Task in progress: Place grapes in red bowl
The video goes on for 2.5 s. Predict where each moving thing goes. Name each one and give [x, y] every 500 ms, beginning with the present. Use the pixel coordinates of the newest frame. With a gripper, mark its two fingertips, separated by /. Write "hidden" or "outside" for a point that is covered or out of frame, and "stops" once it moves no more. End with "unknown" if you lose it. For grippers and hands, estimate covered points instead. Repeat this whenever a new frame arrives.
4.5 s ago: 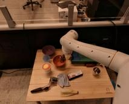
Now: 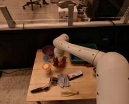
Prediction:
robot's right gripper: [58, 60]/[57, 59] [61, 62]/[55, 56] [62, 63]/[54, 55] stops

